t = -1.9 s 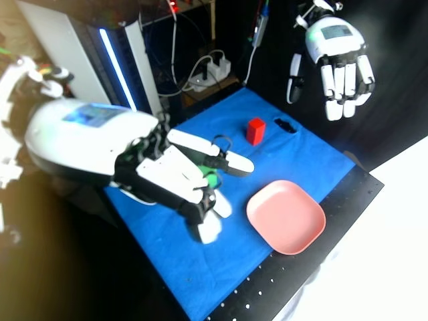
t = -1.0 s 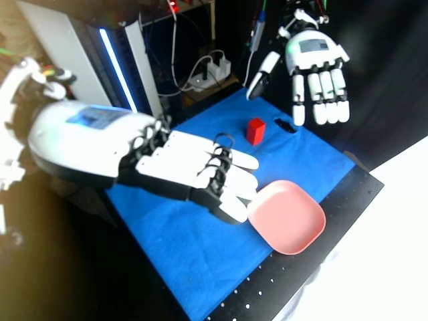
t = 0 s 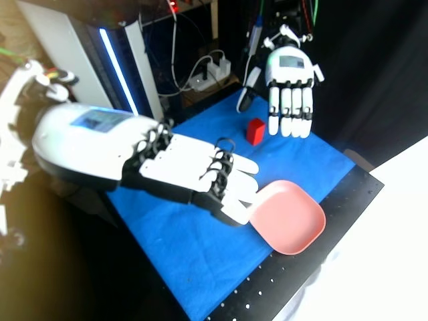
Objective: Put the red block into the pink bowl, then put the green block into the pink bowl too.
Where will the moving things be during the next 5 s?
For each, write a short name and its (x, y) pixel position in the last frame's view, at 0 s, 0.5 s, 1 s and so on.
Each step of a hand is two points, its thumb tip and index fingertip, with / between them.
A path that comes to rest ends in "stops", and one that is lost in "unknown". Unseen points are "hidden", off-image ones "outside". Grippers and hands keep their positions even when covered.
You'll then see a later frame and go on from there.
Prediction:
red block: (255, 131) (255, 132) (255, 132) (258, 132) (275, 132) (300, 136) (309, 147) (315, 158) (310, 171) (303, 178) (295, 183)
left robot hand: (184, 159)/(257, 169) (184, 159)/(257, 169) (184, 159)/(257, 169) (184, 159)/(257, 169) (185, 158)/(258, 168) (195, 154)/(264, 163) (213, 147)/(275, 156) (229, 140)/(285, 148) (235, 134)/(290, 138) (236, 130)/(291, 134) (235, 128)/(290, 130)
right robot hand: (240, 111)/(273, 134) (244, 117)/(268, 138) (248, 123)/(262, 143) (254, 125)/(261, 143) (271, 124)/(278, 141) (293, 126)/(303, 146) (301, 136)/(313, 158) (307, 145)/(320, 170) (304, 156)/(317, 184) (298, 163)/(310, 190) (292, 169)/(303, 195)

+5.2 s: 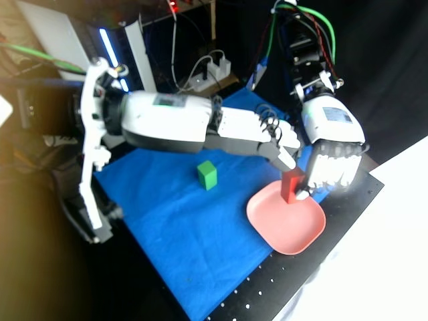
red block: (292, 185) (291, 188) (289, 191) (289, 197) (296, 212) (300, 216) stops
left robot hand: (234, 127)/(290, 128) (235, 127)/(291, 128) (235, 126)/(291, 127) (236, 126)/(292, 126) (236, 126)/(292, 125) (229, 132)/(284, 132) (216, 143)/(268, 144) (212, 148)/(260, 149) (207, 158)/(250, 165) (203, 165)/(235, 179) (203, 165)/(225, 180)
right robot hand: (290, 172)/(300, 197) (287, 176)/(297, 200) (285, 179)/(294, 203) (281, 183)/(295, 210) (272, 184)/(308, 223) (278, 172)/(322, 207) (292, 153)/(337, 180) (285, 143)/(337, 170) (272, 129)/(327, 150) (264, 123)/(319, 139) (262, 123)/(316, 141)

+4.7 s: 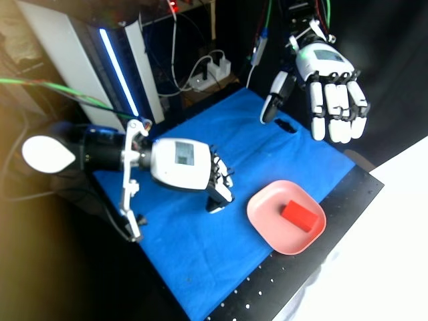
left robot hand: (203, 166)/(229, 181) (203, 165)/(222, 179) (203, 165)/(217, 178) (203, 165)/(217, 177) (209, 164)/(224, 177) (221, 171)/(238, 185) (238, 186)/(256, 200) (261, 191)/(278, 205) (276, 196)/(293, 210) (277, 204)/(295, 217) (278, 212)/(297, 225)
right robot hand: (263, 122)/(318, 139) (262, 124)/(315, 143) (260, 125)/(312, 146) (259, 126)/(311, 146) (257, 127)/(302, 146) (238, 122)/(268, 140) (226, 119)/(244, 132) (206, 117)/(214, 126) (188, 113)/(190, 122) (179, 108)/(182, 119) (170, 103)/(173, 116)

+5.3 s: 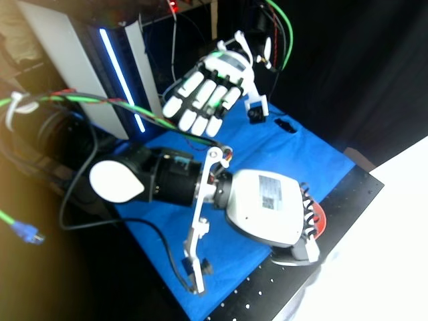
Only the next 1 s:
left robot hand: (279, 217)/(298, 229) (282, 211)/(333, 221) (278, 208)/(341, 221)
right robot hand: (165, 100)/(168, 114) (163, 96)/(170, 113) (169, 100)/(177, 111)

